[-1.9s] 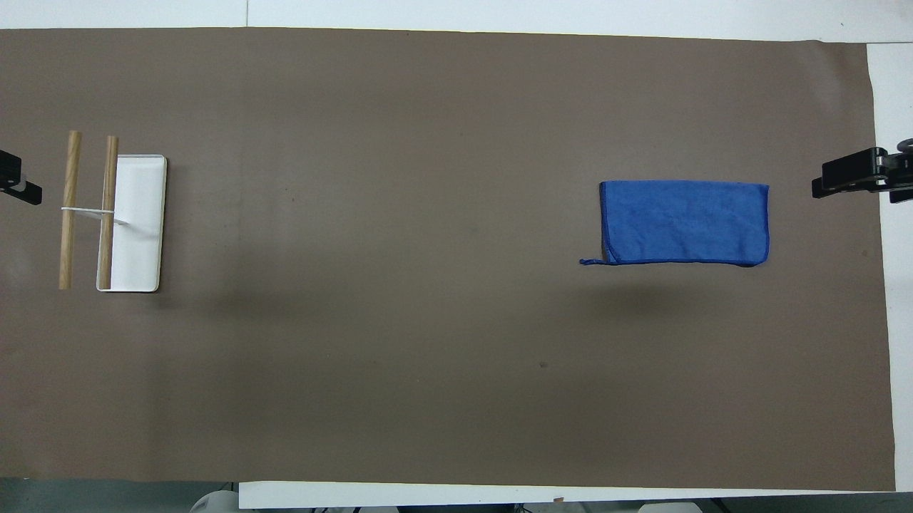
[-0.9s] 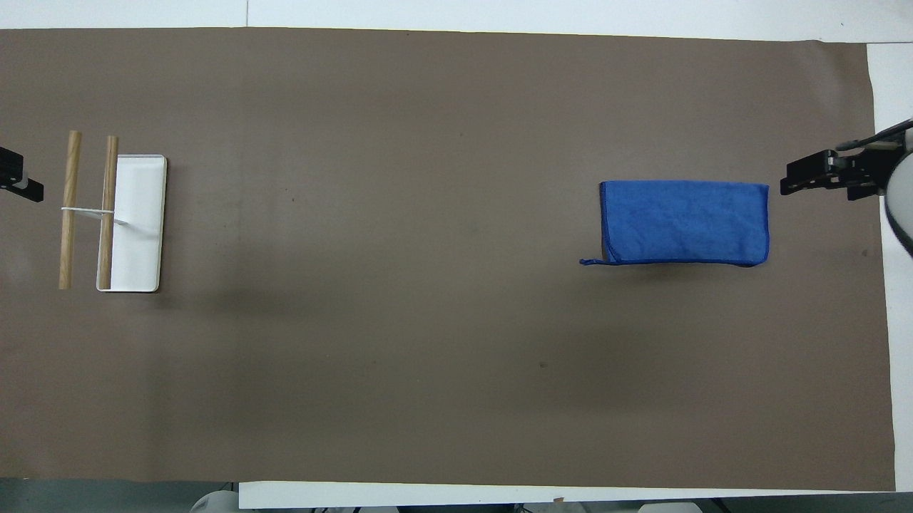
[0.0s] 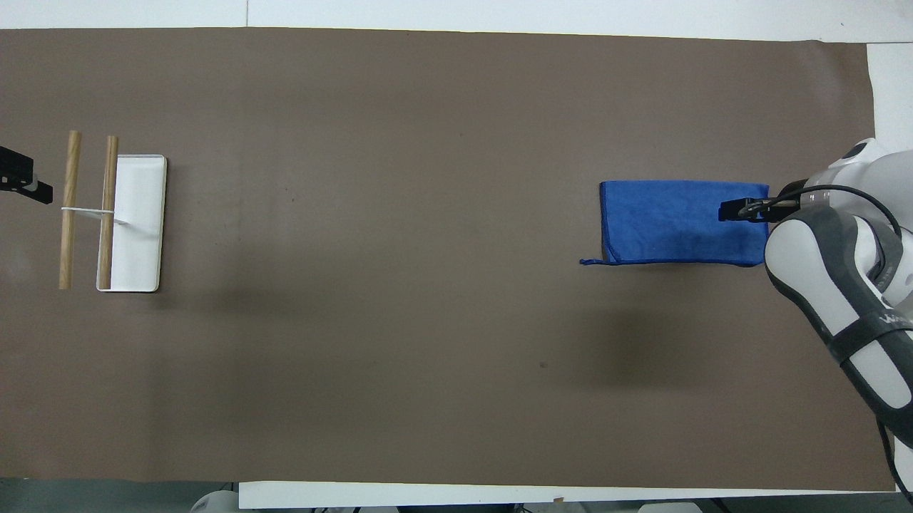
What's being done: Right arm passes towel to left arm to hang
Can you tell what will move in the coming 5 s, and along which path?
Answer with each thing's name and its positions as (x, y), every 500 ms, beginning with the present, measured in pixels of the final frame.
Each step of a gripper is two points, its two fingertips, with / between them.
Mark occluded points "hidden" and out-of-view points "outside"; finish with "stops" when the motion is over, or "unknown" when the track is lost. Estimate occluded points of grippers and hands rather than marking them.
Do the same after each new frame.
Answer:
blue towel: (683, 222) (683, 222) (683, 222) (683, 222) (679, 222) (673, 222) (647, 221) (569, 223) (437, 212) (311, 190) (281, 181)
robot's left gripper: (44, 196)/outside (48, 197)/outside (44, 199)/outside (44, 199)/outside (43, 199)/outside (42, 197)/outside (42, 181)/outside (46, 171)/outside (80, 143)/(48, 206) (129, 133)/(122, 207) (179, 136)/(175, 211)
robot's right gripper: (766, 215)/(718, 214) (745, 211)/(705, 214) (732, 212)/(705, 214) (731, 215)/(703, 217) (719, 216)/(716, 216) (718, 219)/(717, 219) (710, 209)/(709, 209) (614, 193)/(613, 192) (469, 173)/(469, 171) (318, 151)/(318, 149) (291, 140)/(291, 138)

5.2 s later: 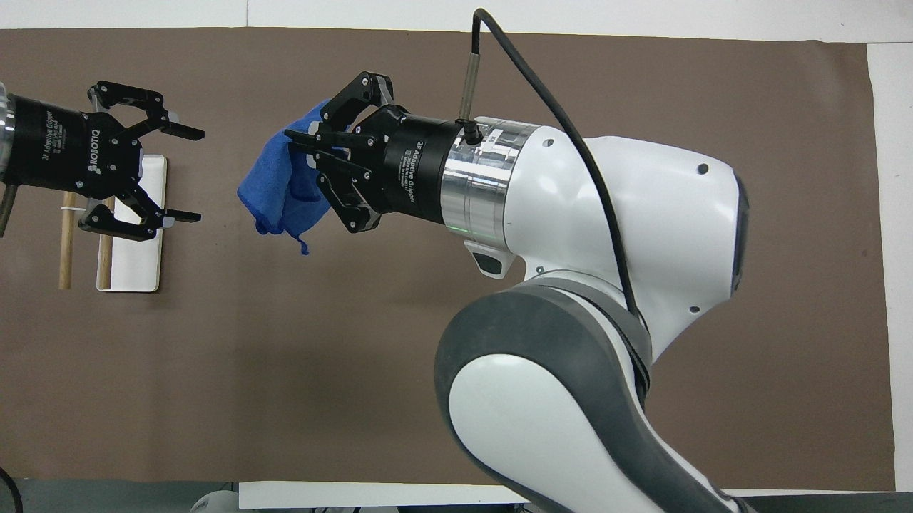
blue towel: (287, 180) (285, 166) (274, 168) (275, 170) (274, 170) (270, 170) (265, 168) (261, 169) (255, 168) (243, 166) (233, 166)
robot's left gripper: (196, 139)/(192, 214) (250, 163)/(243, 237) (260, 157)/(263, 229) (256, 145)/(267, 213) (274, 150)/(288, 217) (276, 148)/(290, 195) (271, 153)/(281, 184) (262, 157)/(268, 175) (253, 155)/(253, 157) (218, 127)/(219, 128) (207, 123)/(207, 125)
robot's right gripper: (293, 141)/(293, 139) (286, 137)/(286, 135) (282, 139)/(282, 137) (281, 139)/(282, 137) (281, 139)/(281, 137) (274, 143)/(274, 141) (273, 144)/(273, 142) (273, 144)/(273, 142) (273, 144)/(273, 142) (272, 147)/(273, 142) (276, 186)/(280, 112)

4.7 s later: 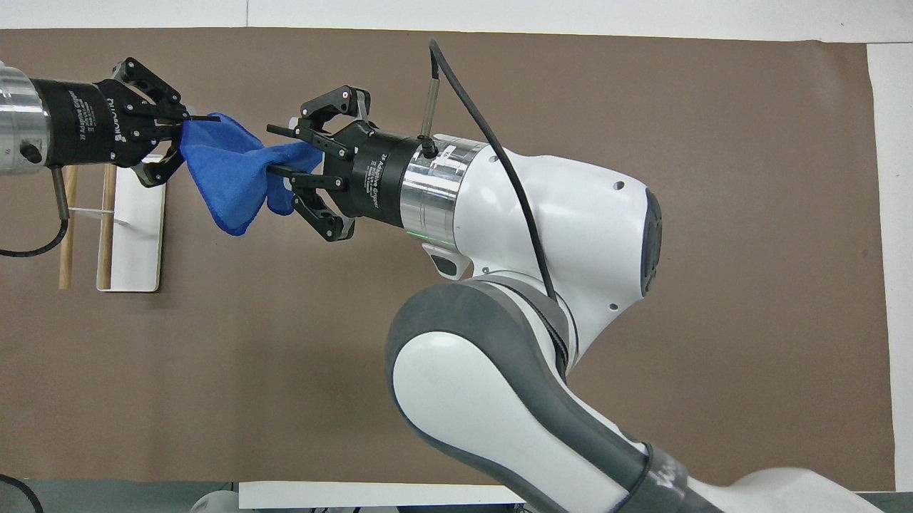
blue towel: (240, 170) (226, 163) (162, 138) (124, 126) (151, 163) (153, 175) (110, 186) (81, 177) (73, 174) (68, 174) (64, 171)
robot's left gripper: (215, 124)/(215, 126) (178, 115)/(178, 117) (85, 99)/(85, 101) (72, 95)/(73, 97) (102, 129)/(103, 130) (104, 141)/(105, 143) (34, 155)/(35, 157) outside outside outside outside
robot's right gripper: (271, 165)/(274, 131) (284, 195)/(281, 105) (376, 211)/(329, 154) (580, 206)/(519, 192) (763, 184)/(700, 170) (869, 185)/(797, 183) stops

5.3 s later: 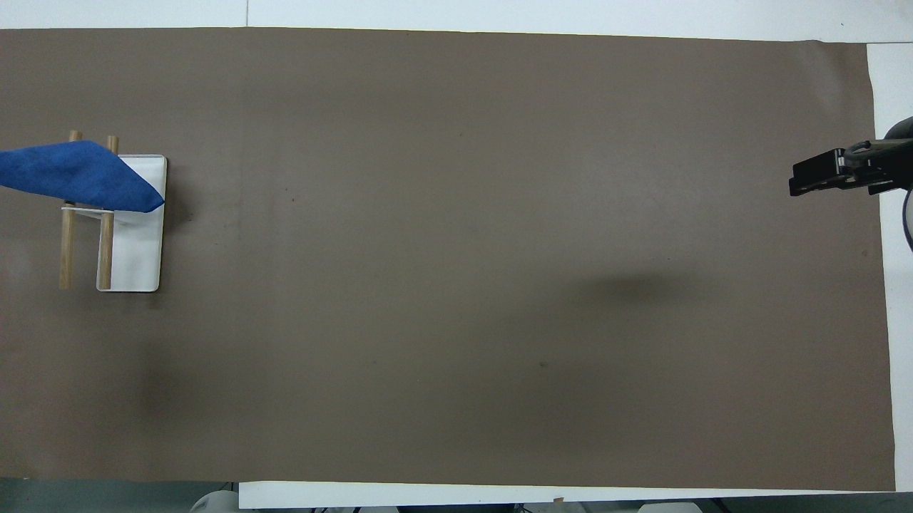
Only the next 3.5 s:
blue towel: (73, 174) (85, 178) (89, 180) (94, 180) stops
robot's left gripper: outside outside/(3, 190) (14, 198)/(17, 210) outside/(5, 229) outside outside (20, 239)/outside (20, 232)/outside
robot's right gripper: (868, 185)/(795, 186) (868, 185)/(795, 186) (868, 185)/(795, 186) (868, 185)/(795, 186) (869, 185)/(795, 186) (880, 186)/(806, 186) (882, 186)/(808, 186) (887, 187)/(813, 185)

